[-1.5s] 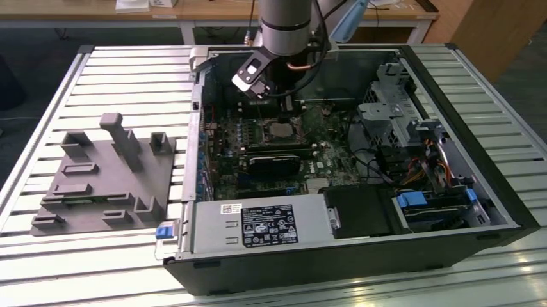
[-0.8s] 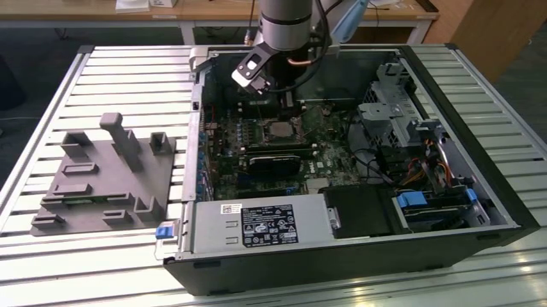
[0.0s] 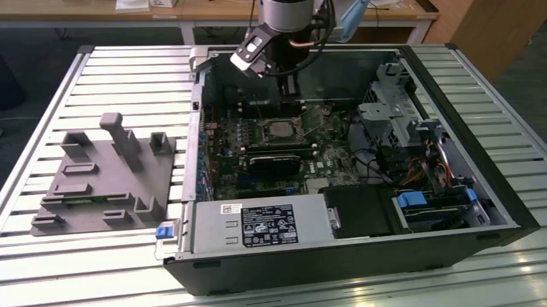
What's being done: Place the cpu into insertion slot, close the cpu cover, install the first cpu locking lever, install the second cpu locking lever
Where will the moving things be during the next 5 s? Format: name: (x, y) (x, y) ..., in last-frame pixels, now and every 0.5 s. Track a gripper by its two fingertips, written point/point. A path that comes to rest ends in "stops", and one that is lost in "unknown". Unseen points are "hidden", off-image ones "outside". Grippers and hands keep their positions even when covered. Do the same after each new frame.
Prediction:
gripper: (285, 114)/(285, 113) (286, 110)/(286, 110) (287, 114)/(287, 114) (291, 114)/(291, 114) (299, 114)/(298, 114) (305, 114)/(305, 114) (312, 114)/(312, 114) (317, 114)/(317, 114) (320, 114)/(320, 114) stops

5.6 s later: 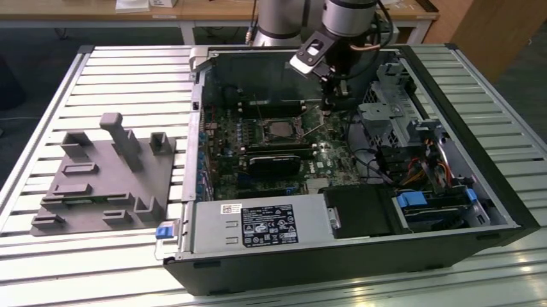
metal cpu cover: (310, 121) (310, 121) (310, 121) (310, 121) (310, 121) (309, 120) (307, 119) (303, 118) (300, 118) (296, 119) (291, 123)
gripper: (325, 114)/(325, 114) (326, 115)/(326, 115) (329, 116)/(329, 115) (330, 116)/(330, 116) (329, 118)/(329, 117) (327, 119)/(327, 119) (319, 119)/(319, 119) (313, 120)/(313, 120) (308, 120)/(308, 120) (304, 121)/(304, 121) (300, 121)/(300, 121)

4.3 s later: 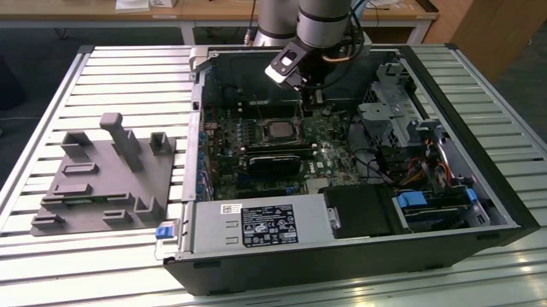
metal cpu cover: (298, 118) (293, 121) (288, 125) (282, 128) stops
gripper: (306, 121)/(306, 120) (302, 121)/(302, 121) (299, 122)/(299, 122) (296, 124)/(296, 124) (294, 124)/(294, 124) (291, 125)/(291, 124) (287, 125)/(286, 125) stops

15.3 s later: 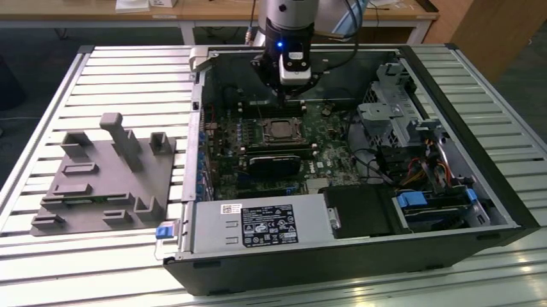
gripper: (282, 111)/(281, 111) (281, 111)/(281, 111) (281, 111)/(281, 111) (281, 111)/(281, 111) (281, 111)/(281, 111) (281, 112)/(280, 112) (281, 112)/(280, 112) (280, 112)/(280, 112) (275, 112)/(275, 112) (270, 113)/(270, 113) (265, 113)/(265, 113)

